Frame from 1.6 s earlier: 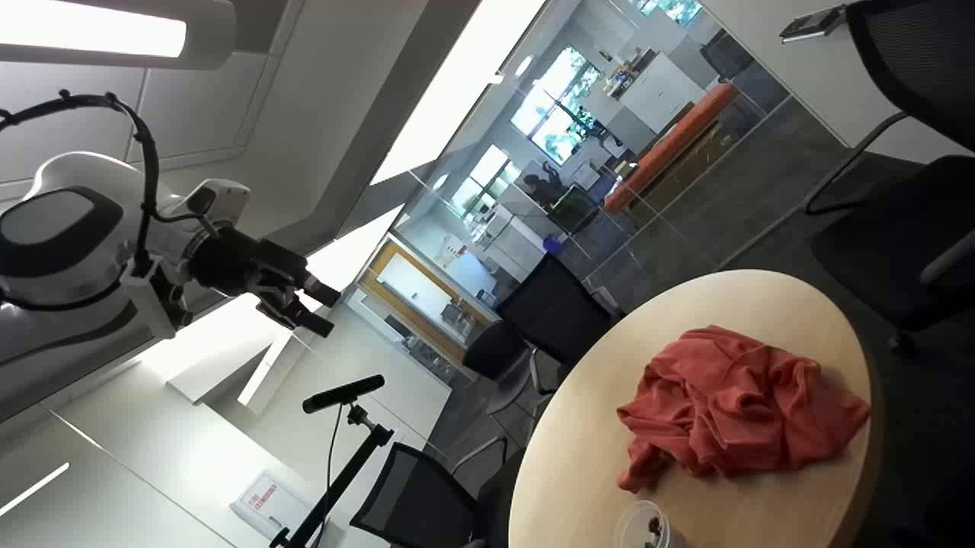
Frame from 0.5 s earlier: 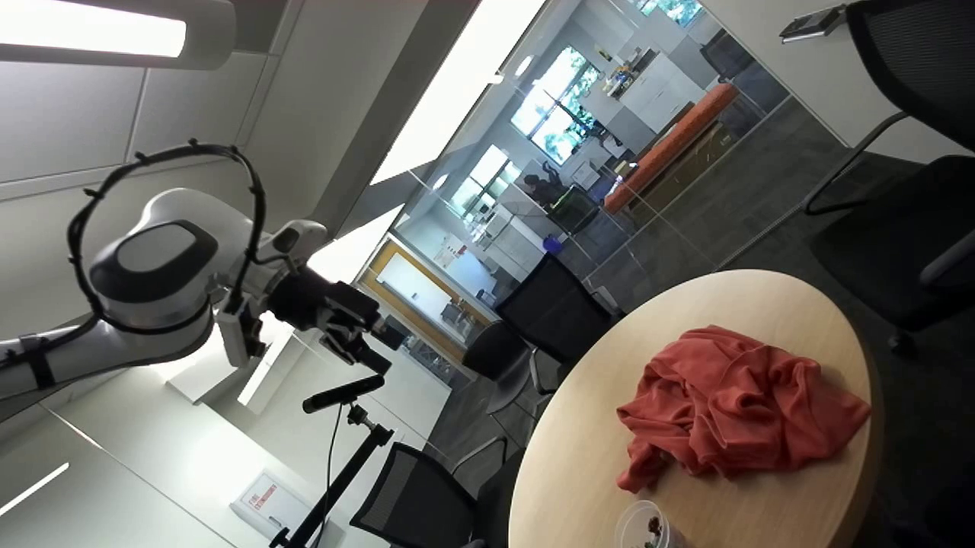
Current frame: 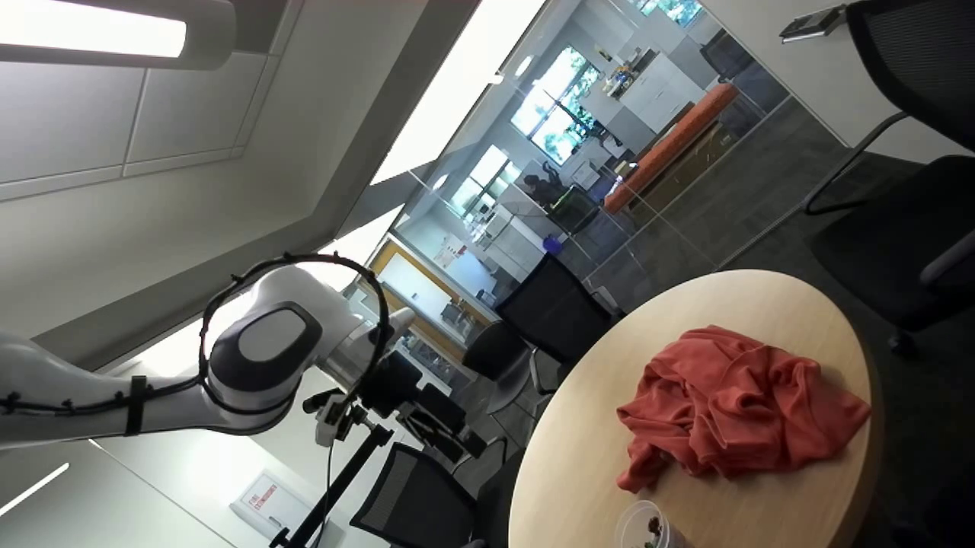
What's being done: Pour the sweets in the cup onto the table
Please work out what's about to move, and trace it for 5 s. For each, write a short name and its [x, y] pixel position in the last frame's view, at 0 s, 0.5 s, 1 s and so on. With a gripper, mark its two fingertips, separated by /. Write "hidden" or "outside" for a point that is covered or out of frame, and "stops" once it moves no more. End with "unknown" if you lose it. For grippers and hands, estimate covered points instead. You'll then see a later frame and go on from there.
clear plastic cup: [657, 542] [657, 542] [657, 542] [657, 542] [657, 542] [657, 542] [657, 542] [660, 540] [663, 535] [661, 523] [660, 509]
pile of wrapped sweets: [666, 545] [666, 545] [666, 545] [666, 545] [666, 545] [666, 545] [666, 545] [670, 545] [675, 544] [675, 537] [676, 524]
gripper: [482, 448]/[460, 454] [489, 465]/[467, 468] [533, 480]/[503, 479] [591, 526]/[555, 517] [637, 535]/[598, 518] [640, 537]/[601, 520] [663, 541]/[622, 520] outside/[650, 534] outside/[675, 545] [674, 536]/[672, 535] [662, 495]/[659, 495]

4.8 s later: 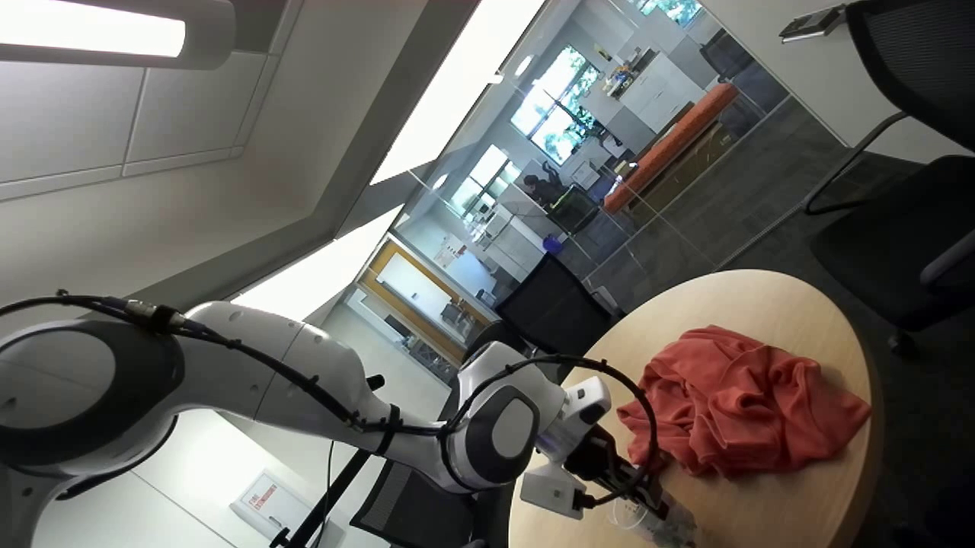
clear plastic cup: [657, 515] [666, 501] [675, 488] [681, 478] [681, 473] [683, 467] stops
pile of wrapped sweets: [672, 530] [683, 515] [695, 501] [702, 490] [702, 485] [704, 477] [706, 472] [704, 476] [705, 478] [706, 480] [701, 472]
gripper: [666, 513]/[664, 512] [654, 473]/[652, 474] [658, 464]/[657, 465] [673, 470]/[672, 471] [673, 472]/[672, 473] [670, 467]/[670, 467] [668, 468]/[668, 467] [668, 477]/[668, 476] [670, 488]/[671, 487] [672, 496]/[673, 494] [669, 486]/[670, 484]

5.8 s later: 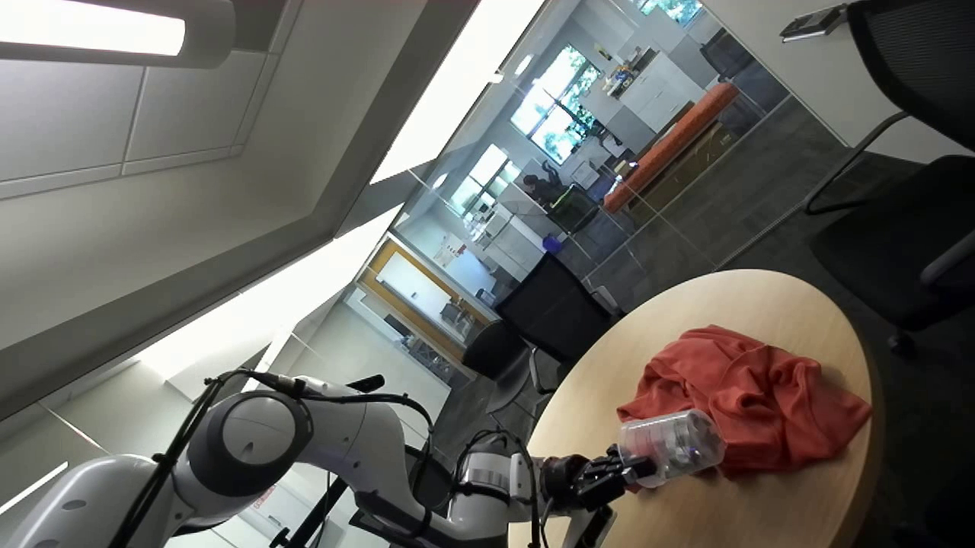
clear plastic cup: [670, 448] [665, 442] [660, 437] [658, 433] [668, 439] [680, 444] [699, 449] [701, 462] [689, 486] [681, 498] [687, 502]
pile of wrapped sweets: [681, 451] [684, 472] [687, 493] [690, 511] [686, 518] stops
gripper: [652, 468]/[653, 466] [651, 467]/[652, 465] [644, 460]/[646, 458] [638, 453]/[639, 451] [638, 454]/[640, 452] [661, 457]/[662, 456] [684, 455]/[685, 455] [688, 466]/[688, 465] [680, 491]/[679, 490] [675, 508]/[673, 506] [679, 507]/[678, 505]

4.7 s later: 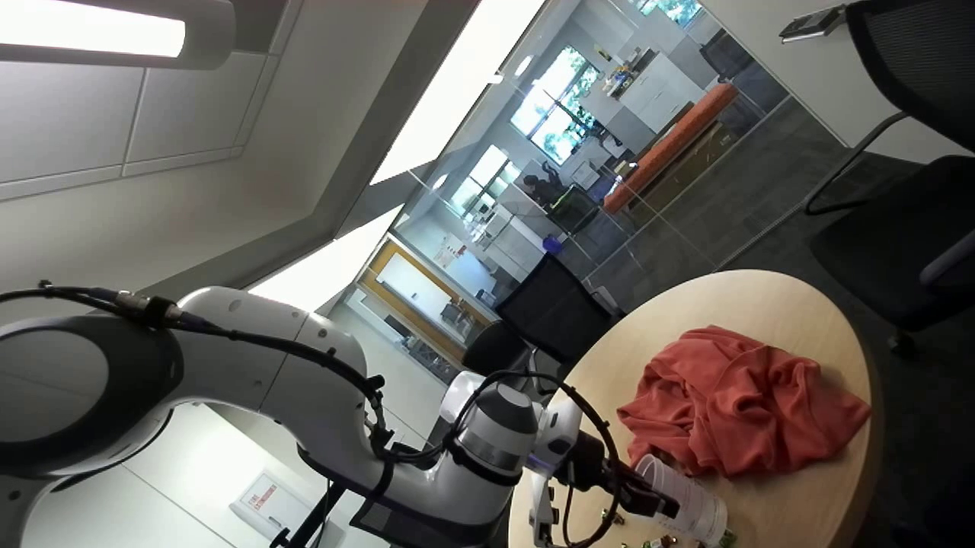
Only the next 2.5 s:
clear plastic cup: [679, 501] [691, 502] [703, 503] [713, 507] [718, 516] [715, 521]
gripper: [675, 510]/[673, 508] [686, 506]/[685, 504] [697, 507]/[695, 505] [703, 524]/[702, 521] [706, 535]/[699, 517] [698, 533]/[681, 488]

